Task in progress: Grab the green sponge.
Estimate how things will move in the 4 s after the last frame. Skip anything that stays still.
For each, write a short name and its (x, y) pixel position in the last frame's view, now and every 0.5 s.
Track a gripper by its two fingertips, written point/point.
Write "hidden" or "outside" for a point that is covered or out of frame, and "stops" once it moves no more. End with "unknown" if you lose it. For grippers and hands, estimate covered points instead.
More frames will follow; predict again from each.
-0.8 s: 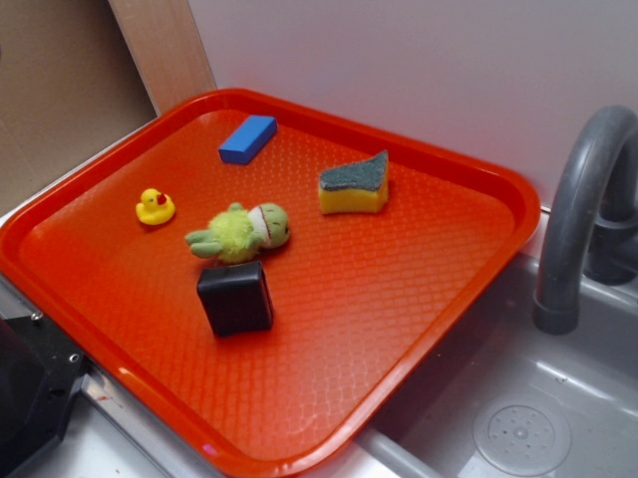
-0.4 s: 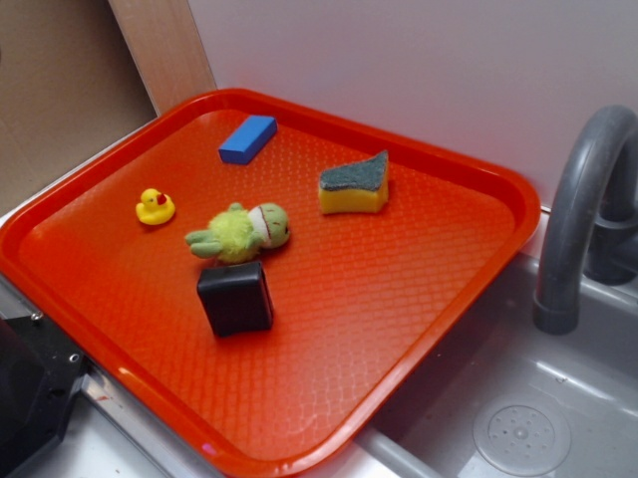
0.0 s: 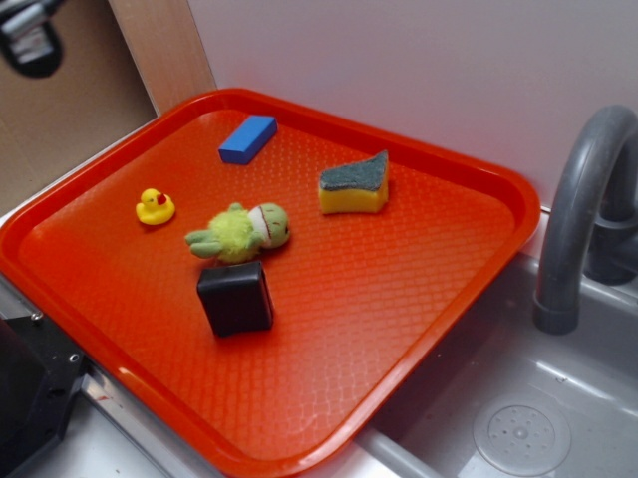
green and yellow sponge: (354, 186) (354, 186) (354, 186) (354, 186) (354, 186) (354, 186) (354, 186) (328, 153) (265, 86)
black robot gripper: (41, 73)/(26, 42) (176, 75)/(165, 43) (268, 92)/(261, 58) (296, 131)/(289, 93) (323, 170)/(318, 127) (345, 202)/(342, 158) (354, 224)/(350, 174) (344, 195)/(319, 147) (300, 122)/(244, 81)

